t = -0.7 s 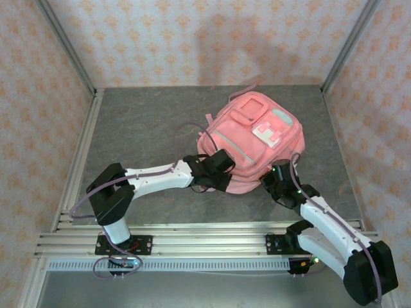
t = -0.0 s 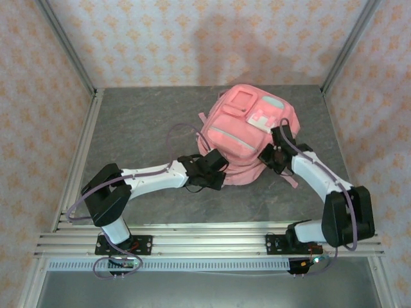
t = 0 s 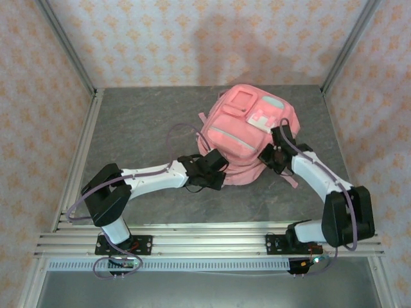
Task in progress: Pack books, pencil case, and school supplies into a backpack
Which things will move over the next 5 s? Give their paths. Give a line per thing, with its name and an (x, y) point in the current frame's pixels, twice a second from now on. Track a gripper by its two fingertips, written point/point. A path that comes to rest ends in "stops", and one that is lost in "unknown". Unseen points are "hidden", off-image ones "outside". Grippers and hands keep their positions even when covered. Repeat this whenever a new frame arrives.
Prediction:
pink backpack: (247, 133) (243, 135) (240, 137) (240, 137) (241, 137) (242, 138) (242, 140) (242, 141) (244, 142) (247, 140) (247, 140)
robot's left gripper: (221, 182)/(221, 182) (239, 181)/(239, 181) (248, 188)/(248, 188) (243, 189)/(243, 189) (223, 182)/(223, 182) (223, 183)/(223, 183) (232, 188)/(232, 188) (236, 192)/(236, 192) (229, 187)/(229, 187) (226, 181)/(226, 181) (236, 176)/(236, 176)
robot's right gripper: (258, 161)/(258, 161) (256, 150)/(265, 157) (253, 164)/(259, 173) (254, 172)/(254, 172) (259, 169)/(259, 169) (265, 153)/(273, 161) (253, 174)/(259, 182) (239, 184)/(242, 187) (248, 186)/(248, 186) (263, 179)/(264, 180) (264, 171)/(271, 181)

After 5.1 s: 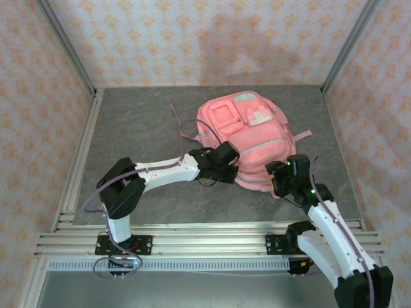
pink backpack: (247, 140) (247, 140) (246, 139) (245, 139) (238, 145) (235, 147) stops
robot's left gripper: (236, 177)/(236, 177) (235, 178)/(235, 178) (223, 173)/(223, 173) (203, 166)/(213, 166) (166, 154)/(189, 153) (139, 159)/(163, 155) (141, 157)/(167, 155) (146, 132)/(172, 140) (115, 147)/(138, 144) (129, 142)/(151, 143) (128, 140)/(150, 141)
robot's right gripper: (260, 170)/(266, 182) (251, 175)/(253, 179) (253, 177)/(253, 177) (245, 179)/(245, 179) (218, 185)/(218, 185) (207, 188)/(207, 188) (200, 183)/(218, 189) (239, 138)/(267, 132) (264, 144)/(289, 139) (279, 148)/(303, 148) (276, 141)/(298, 142)

